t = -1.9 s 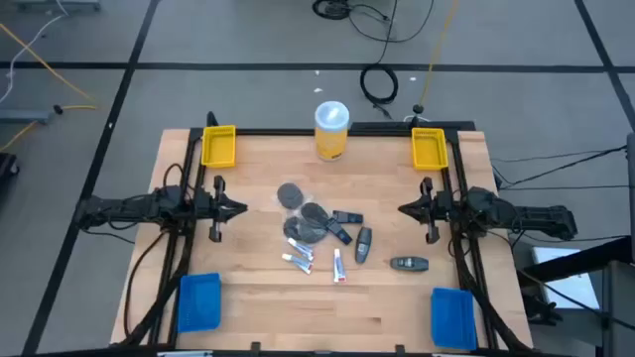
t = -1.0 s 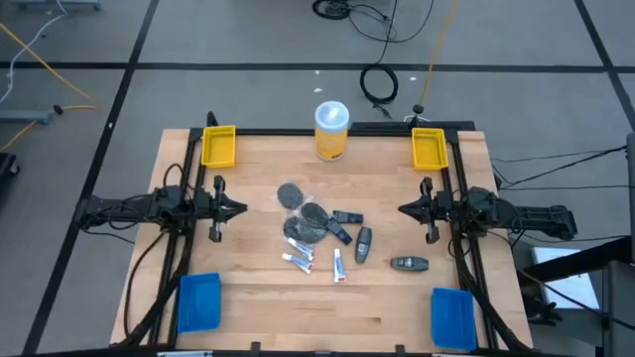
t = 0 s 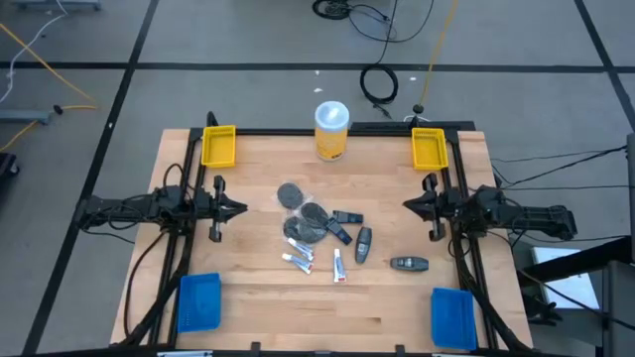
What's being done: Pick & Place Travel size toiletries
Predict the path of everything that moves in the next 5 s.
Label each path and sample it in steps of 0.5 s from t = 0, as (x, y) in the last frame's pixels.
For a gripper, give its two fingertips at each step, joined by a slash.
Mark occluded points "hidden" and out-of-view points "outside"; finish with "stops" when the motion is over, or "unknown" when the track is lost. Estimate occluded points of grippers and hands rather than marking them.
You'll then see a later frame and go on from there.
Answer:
robot's right gripper: (403, 205)/(403, 205) (391, 205)/(391, 205) (391, 253)/(385, 240) (413, 269)/(409, 249) (411, 271)/(409, 256) (388, 237)/(392, 225) (407, 158)/(419, 152) (418, 146)/(429, 142) (416, 147)/(429, 143) (412, 138)/(426, 133) (374, 195)/(378, 181)

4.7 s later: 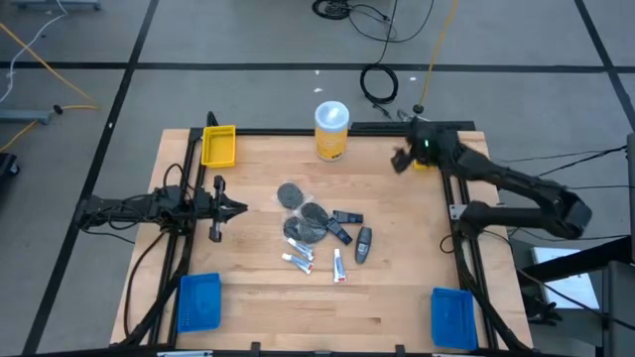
wrapped round dark soap: (315, 214) (315, 214) (315, 214) (315, 214) (315, 214) (315, 214) (315, 214) (315, 212) (321, 204) stops
wrapped round dark soap: (312, 230) (312, 230) (312, 230) (312, 230) (312, 230) (312, 230) (312, 230) (313, 229) (317, 221) stops
robot's left gripper: (249, 207)/(248, 209) (249, 206)/(249, 208) (233, 180)/(233, 182) (230, 180)/(229, 182) (250, 194)/(250, 196) (294, 197)/(294, 200) (313, 216)/(312, 227) (314, 214)/(311, 228) (326, 208)/(326, 220) (326, 205)/(326, 219) (325, 209)/(325, 210)
robot's right gripper: (393, 149)/(404, 140) (372, 216)/(374, 201) (369, 225)/(370, 210) (369, 237)/(369, 222) (368, 233)/(368, 217) (367, 228)/(368, 211) stops

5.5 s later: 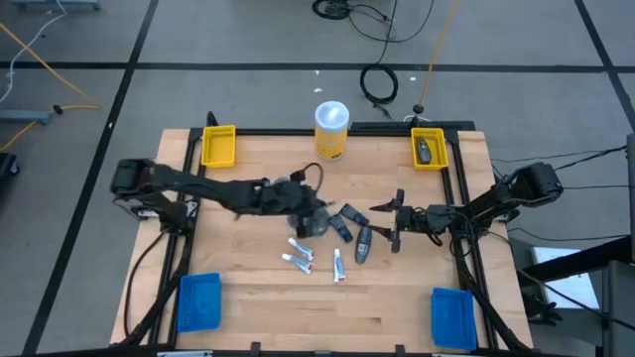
wrapped round dark soap: (316, 211) (275, 258) (233, 298) (209, 322) (202, 318) (197, 297) (199, 297) (203, 299) (206, 300) stops
robot's left gripper: (326, 204)/(326, 205) (285, 264)/(285, 264) (243, 299)/(243, 299) (212, 315)/(212, 315) (204, 299)/(204, 299) (201, 287)/(201, 287) (207, 291)/(207, 291) (198, 287)/(200, 288) (218, 292)/(222, 295) (216, 299)/(217, 299) (200, 310)/(201, 310)

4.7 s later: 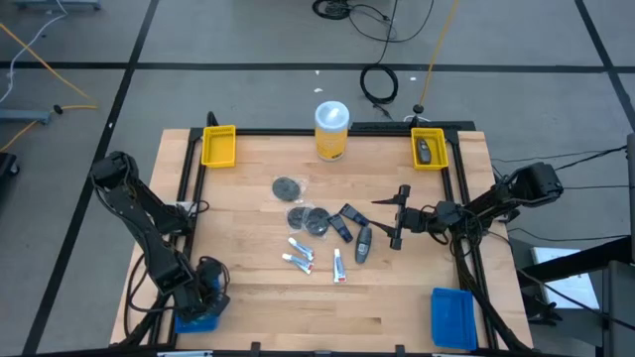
dark gray tube: (340, 228) (340, 228) (340, 228) (340, 228) (340, 228) (340, 228) (340, 228) (340, 228) (348, 231) (413, 267) (440, 294)
robot's left gripper: (212, 303)/(213, 303) (210, 311)/(210, 311) (241, 294)/(242, 295) (295, 239)/(295, 240) (316, 234)/(317, 249) (319, 215)/(324, 231) (313, 211)/(319, 225) (313, 211)/(319, 226) (313, 211)/(319, 226) (313, 210)/(319, 224) (314, 202)/(320, 217)
robot's right gripper: (369, 219)/(372, 202) (369, 219)/(372, 202) (369, 219)/(372, 202) (368, 220)/(371, 203) (364, 237)/(362, 220) (350, 237)/(351, 222) (337, 233)/(341, 219) (340, 233)/(344, 223) (351, 233)/(352, 228) (417, 270)/(418, 267) (447, 309)/(450, 307)

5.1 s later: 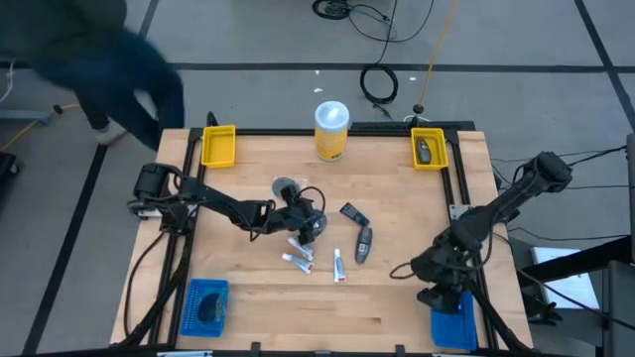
dark gray tube: (446, 299) (452, 306) (453, 310) (453, 325) stops
robot's left gripper: (315, 201)/(320, 215) (316, 200)/(321, 215) (314, 201)/(320, 215) (314, 201)/(320, 215) (315, 200)/(321, 215) (306, 199)/(314, 213) (293, 239)/(293, 255) (297, 256)/(297, 271) (288, 269)/(288, 270) (252, 186)/(254, 189) (214, 141)/(219, 142)
robot's right gripper: (451, 316)/(455, 313) (458, 321)/(461, 319) (456, 319)/(465, 313) (433, 312)/(441, 310) (373, 268)/(371, 261) (347, 239)/(347, 229) (345, 240)/(347, 221) (345, 246)/(345, 228) stops

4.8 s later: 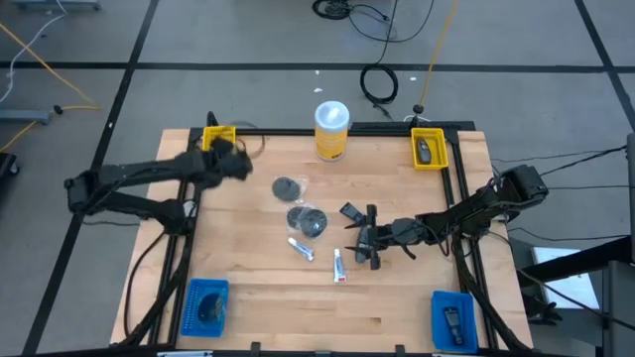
robot's left gripper: (222, 153)/(224, 153) (216, 142)/(220, 143) (217, 141)/(222, 142) (231, 141)/(235, 143) (292, 186)/(295, 189) (303, 205)/(305, 209) (303, 204)/(305, 208) (303, 204)/(305, 208) (303, 206)/(305, 210) (306, 212)/(308, 216) (308, 211)/(309, 215)
robot's right gripper: (345, 246)/(345, 228) (346, 246)/(345, 229) (346, 246)/(345, 229) (346, 246)/(345, 229) (346, 246)/(345, 229) (346, 246)/(346, 229) (348, 228)/(351, 213) (347, 220)/(353, 203) (346, 216)/(350, 204) (354, 201)/(355, 198) (365, 211)/(370, 201)

